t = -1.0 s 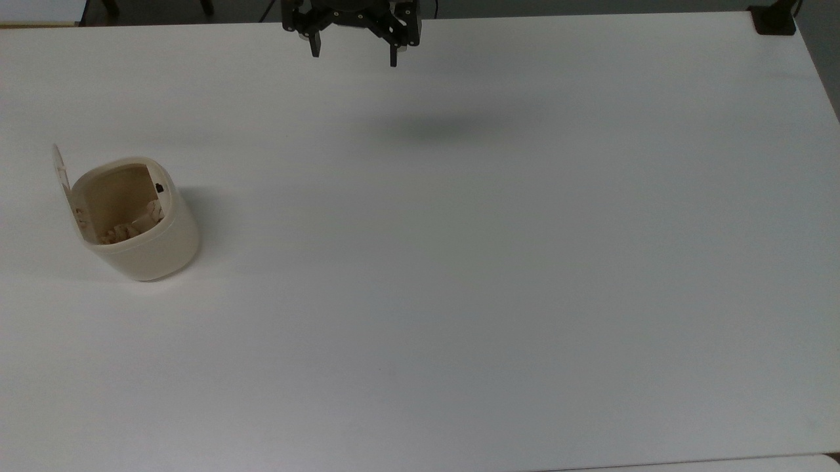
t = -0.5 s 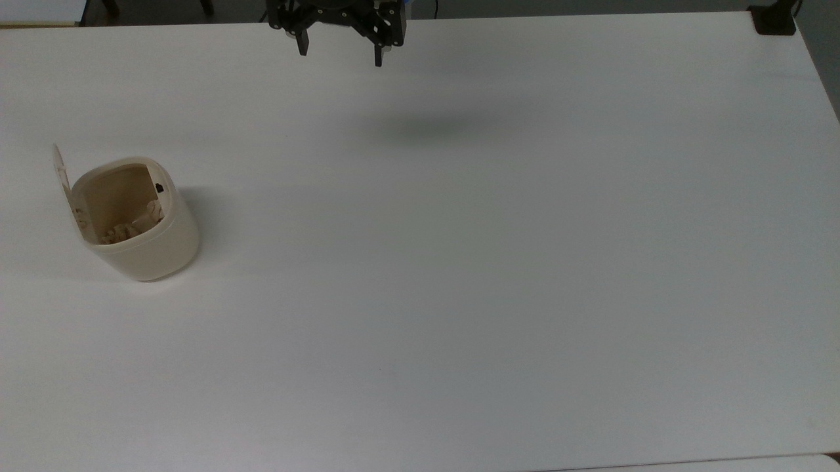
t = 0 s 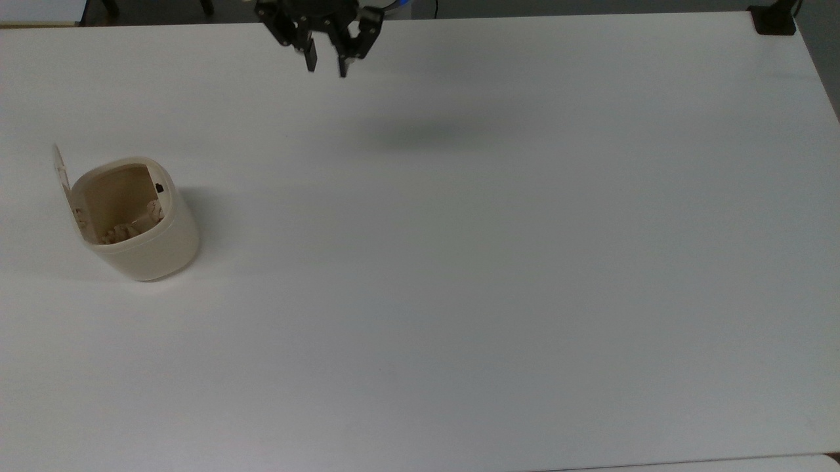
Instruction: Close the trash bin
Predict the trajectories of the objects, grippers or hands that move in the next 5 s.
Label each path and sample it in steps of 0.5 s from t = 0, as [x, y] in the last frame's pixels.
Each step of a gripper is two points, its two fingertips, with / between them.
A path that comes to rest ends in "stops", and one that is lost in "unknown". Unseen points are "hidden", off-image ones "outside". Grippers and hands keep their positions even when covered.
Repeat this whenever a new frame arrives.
small cream trash bin: [133, 218] [133, 218] [133, 218] [133, 218] [134, 218] [134, 218] [134, 218] [134, 218] [133, 211] [133, 201] [134, 196]
gripper: [311, 69]/[340, 74] [189, 114]/[191, 116] [68, 156]/[69, 158] [43, 166]/[44, 168] [57, 183]/[58, 185] [117, 205]/[119, 207] [142, 212]/[143, 213] [142, 213]/[144, 215] [141, 212]/[143, 214] [142, 184]/[143, 186] [144, 178]/[146, 179]

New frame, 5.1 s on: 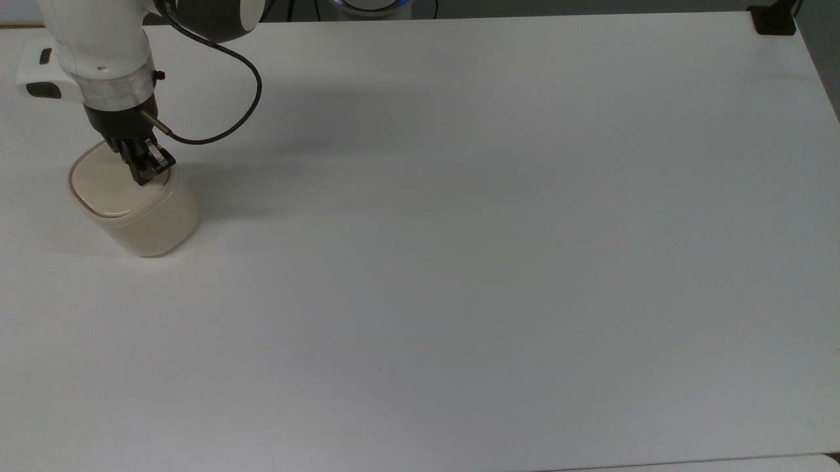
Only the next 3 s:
gripper: [145, 177]/[147, 179] [146, 179]/[148, 180] [144, 178]/[146, 180] [132, 149]/[134, 151] [129, 143]/[131, 144] [127, 143]/[130, 146] [138, 98]/[156, 110]

